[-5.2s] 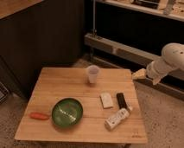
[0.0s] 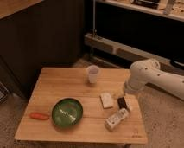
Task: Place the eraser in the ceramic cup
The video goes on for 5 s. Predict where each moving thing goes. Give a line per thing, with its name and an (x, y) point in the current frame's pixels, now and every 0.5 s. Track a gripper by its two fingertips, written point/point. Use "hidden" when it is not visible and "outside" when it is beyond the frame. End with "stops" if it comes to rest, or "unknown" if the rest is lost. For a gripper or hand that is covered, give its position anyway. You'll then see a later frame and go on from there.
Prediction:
robot's right gripper: (115, 97)/(134, 96) (114, 98)/(133, 96) (114, 98)/(132, 97) (113, 99)/(132, 98) (113, 99)/(131, 98) (112, 100)/(131, 98) (112, 100)/(131, 99) stops

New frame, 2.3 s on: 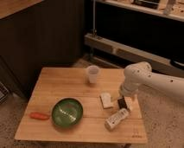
black eraser: (122, 101) (122, 101) (122, 101) (122, 101) (122, 101) (122, 101) (122, 101) (122, 100) (121, 97) (120, 94) (119, 90)
robot's right gripper: (112, 100)/(131, 98) (112, 100)/(131, 99) (112, 100)/(131, 99) (112, 101)/(130, 100) (112, 101)/(130, 100) (112, 101)/(130, 100) (112, 102)/(130, 101) (113, 101)/(130, 100) (113, 96)/(130, 96) (112, 97)/(129, 96) (115, 96)/(130, 97)

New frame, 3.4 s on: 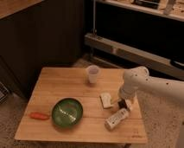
black eraser: (122, 101) (121, 98) (120, 94) (119, 91) (118, 88) (117, 84) (116, 81) (115, 78) (114, 74) (114, 71) (108, 70)
robot's right gripper: (112, 102)/(130, 101) (113, 97)/(130, 96) (112, 97)/(129, 96) (115, 96)/(130, 97) (117, 98)/(127, 98) (120, 97)/(123, 98) (122, 89)/(124, 89) (122, 79)/(124, 79) (117, 72)/(119, 72) (113, 67)/(114, 67) (107, 65)/(109, 64)

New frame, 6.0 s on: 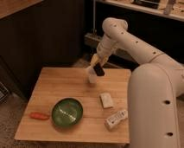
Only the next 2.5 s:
black eraser: (98, 69) (99, 68) (101, 64) (100, 62) (100, 60) (100, 57)
robot's right gripper: (97, 66)/(99, 65) (98, 65)/(99, 65) (99, 61)/(100, 61) (100, 59)/(101, 58) (100, 56)/(101, 56) (100, 52)/(102, 52)

